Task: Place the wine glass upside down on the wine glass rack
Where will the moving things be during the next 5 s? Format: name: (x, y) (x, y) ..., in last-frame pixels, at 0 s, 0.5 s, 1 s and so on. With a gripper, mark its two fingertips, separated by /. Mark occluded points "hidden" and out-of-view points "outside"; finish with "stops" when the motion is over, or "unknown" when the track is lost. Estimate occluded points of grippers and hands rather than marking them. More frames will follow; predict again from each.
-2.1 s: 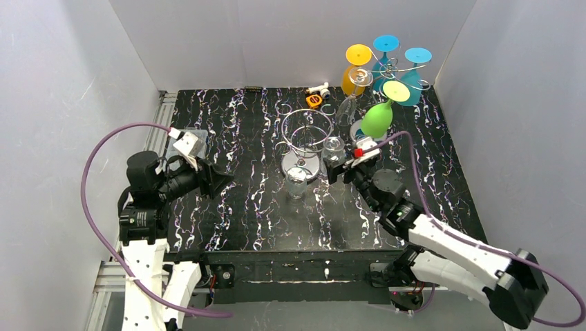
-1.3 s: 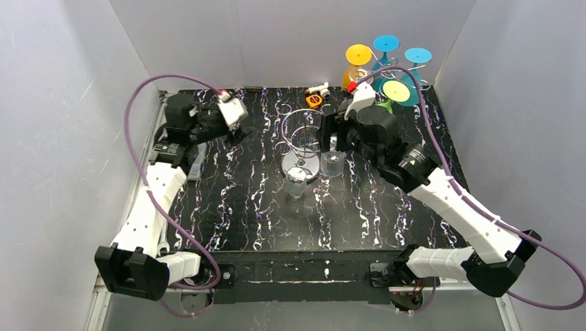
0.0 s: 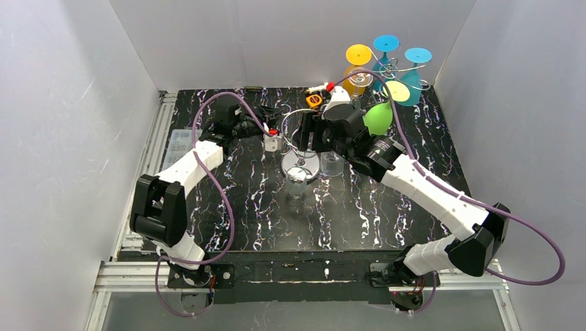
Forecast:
clear wine glass: (296, 184) (296, 184) (296, 188) (297, 196) (300, 200) (302, 202) stops
chrome wire glass rack: (303, 145) (303, 146) (299, 150) (295, 155) (294, 159) stops
second clear wine glass: (332, 160) (332, 160) (335, 157) (335, 152) (331, 146) (328, 143) (328, 139) stops
robot's left gripper: (282, 110)/(283, 115) (282, 111)/(282, 111) (273, 124)/(273, 125) (267, 142)/(267, 142) (267, 154)/(267, 155) (273, 160)/(273, 164) (254, 151)/(264, 175) (205, 168)/(232, 187) (202, 186)/(229, 201) stops
robot's right gripper: (295, 136)/(317, 135) (293, 141)/(312, 140) (300, 144)/(319, 144) (293, 143)/(312, 140) (294, 142)/(311, 138) (293, 144)/(309, 137) (292, 147)/(317, 135) (311, 187)/(335, 180) (307, 201)/(323, 197) (306, 196)/(321, 195) (307, 204)/(321, 203)

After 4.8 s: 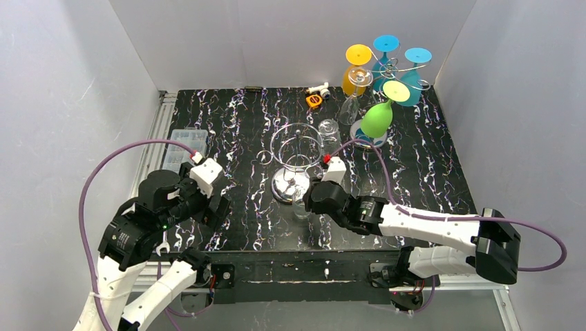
robot's left gripper: (203, 189)/(229, 206) (206, 187)/(232, 205) (212, 174)/(236, 194) (233, 152)/(249, 173) (246, 149)/(256, 169) (254, 154)/(262, 174) (259, 164)/(266, 184) (266, 169)/(271, 190) (246, 167)/(258, 196) (212, 177)/(234, 203) (197, 189)/(221, 212)
robot's right gripper: (305, 196)/(317, 196) (309, 204)/(326, 203) (316, 188)/(332, 186) (314, 177)/(327, 174) (320, 168)/(330, 166) (319, 166)/(328, 164) (325, 162)/(331, 160) (330, 159)/(338, 156) (329, 156)/(352, 150) (294, 213)/(314, 200) (285, 215)/(302, 203)

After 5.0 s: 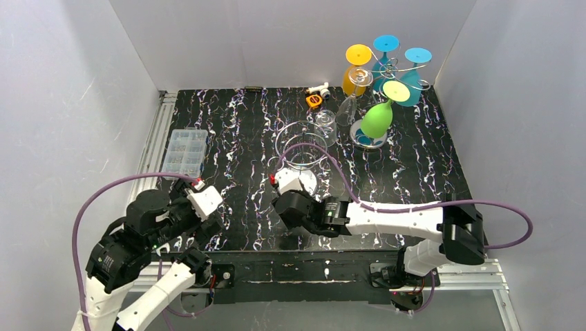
clear wine glass: hidden hidden hidden (275, 188) (259, 186) (251, 186) (243, 190) (236, 195) (244, 190) (257, 185) (266, 181)
robot's left gripper: (195, 192)/(218, 216) (190, 189)/(214, 214) (195, 195)/(221, 216) (218, 191)/(242, 205) (225, 190)/(246, 202) (237, 188)/(238, 189) (214, 178)/(215, 179) (219, 173)/(220, 174) (234, 167)/(234, 168) (253, 167)/(253, 167) (262, 162)/(262, 163)
robot's right gripper: (285, 214)/(299, 204) (296, 222)/(299, 220) (286, 212)/(290, 209) (274, 199)/(277, 196) (257, 198)/(260, 194) (249, 198)/(251, 194) (271, 217)/(283, 198) (288, 222)/(304, 205) (303, 204)/(320, 191) (316, 193)/(335, 182) (319, 190)/(338, 180)

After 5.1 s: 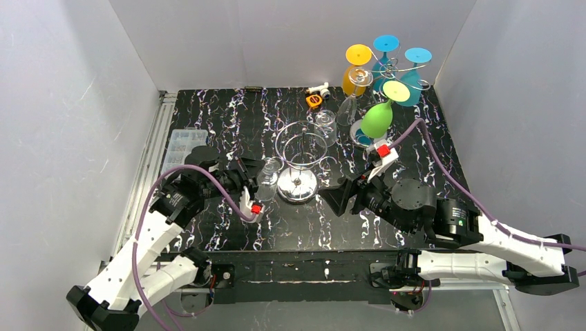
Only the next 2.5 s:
clear wine glass: (267, 180) (272, 177) (274, 175) stops
robot's left gripper: (261, 163)/(261, 163) (267, 160)/(267, 160) (271, 155)/(269, 159) (268, 153)/(259, 168) (247, 137)/(247, 167) (190, 169)/(216, 182)
robot's right gripper: (319, 190)/(338, 180) (321, 189)/(340, 179) (323, 189)/(342, 179) (327, 188)/(345, 178) (329, 188)/(355, 178) (350, 190)/(379, 188)

